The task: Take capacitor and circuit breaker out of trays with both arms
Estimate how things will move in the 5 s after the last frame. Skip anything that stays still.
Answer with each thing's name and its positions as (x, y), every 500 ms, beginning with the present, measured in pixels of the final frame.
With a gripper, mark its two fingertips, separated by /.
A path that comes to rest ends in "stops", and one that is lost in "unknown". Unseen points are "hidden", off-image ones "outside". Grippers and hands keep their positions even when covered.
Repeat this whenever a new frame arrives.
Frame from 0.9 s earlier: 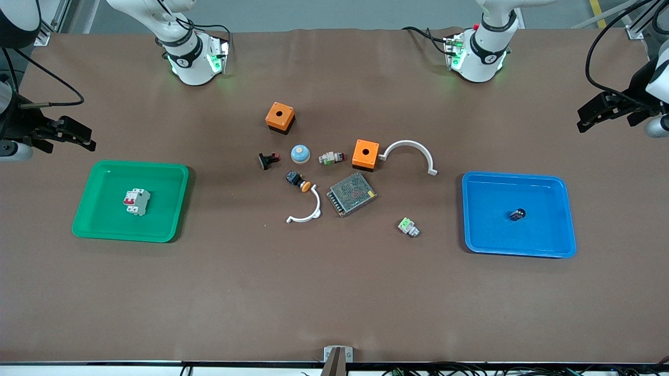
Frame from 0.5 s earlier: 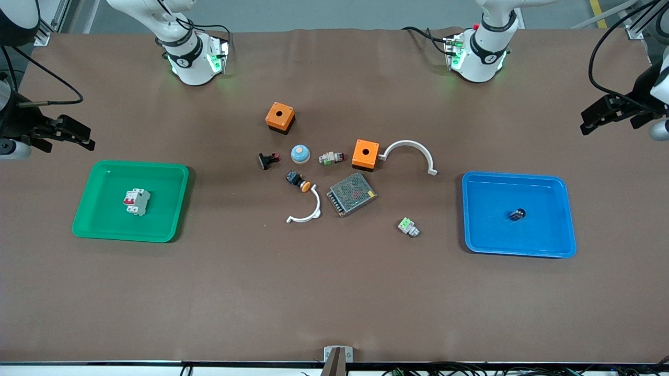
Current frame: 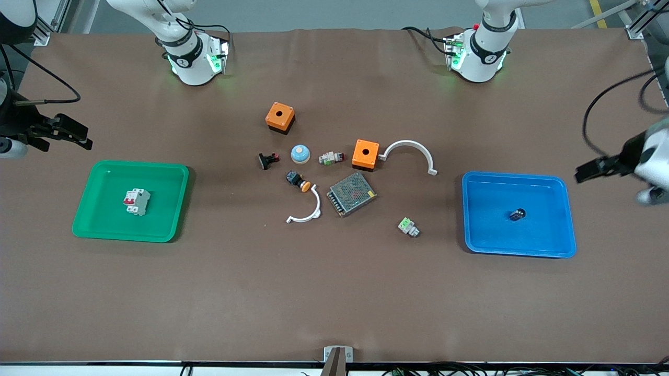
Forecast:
small black capacitor: (517, 214) (517, 214) (517, 214) (517, 214) (517, 214) (493, 205) (435, 184) (407, 179) stops
white and red circuit breaker: (137, 201) (137, 201) (137, 201) (137, 201) (137, 201) (137, 201) (136, 202) (134, 205) (163, 205) (229, 199) (269, 198)
robot's left gripper: (578, 180)/(617, 173) (518, 212)/(546, 205) (509, 215)/(533, 210) (509, 215)/(528, 211) (514, 217)/(523, 215) (497, 214)/(506, 211) (435, 186)/(445, 183) (398, 177)/(407, 173) (397, 183)/(408, 178) (410, 202)/(437, 190) (472, 201)/(508, 191)
robot's right gripper: (50, 148)/(89, 146) (41, 147)/(81, 146) (45, 169)/(81, 171) (56, 195)/(89, 198) (92, 205)/(119, 209) (117, 207)/(143, 210) (128, 199)/(149, 202) (125, 199)/(136, 200) (156, 200)/(168, 200) (236, 192)/(248, 192) (270, 193)/(281, 195)

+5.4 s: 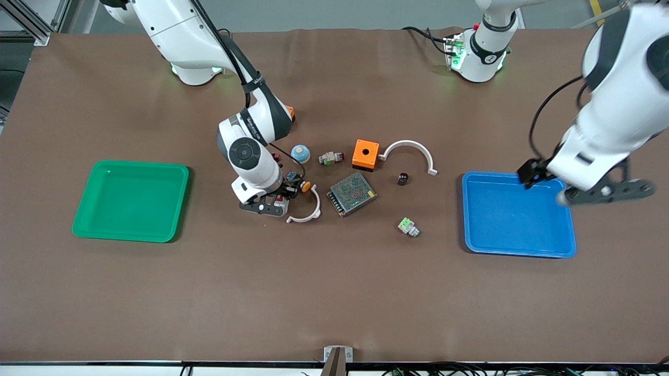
robot's left gripper: (528, 185)/(573, 180) (569, 140)/(617, 139) (568, 132)/(615, 130) (557, 129)/(602, 129) stops
robot's right gripper: (277, 195)/(288, 197) (268, 198)/(289, 202) (224, 209)/(253, 214) (123, 207)/(157, 208) (73, 189)/(109, 189) (56, 185)/(94, 185) (65, 181)/(102, 181) (58, 163)/(96, 163) (51, 147)/(90, 147) stops

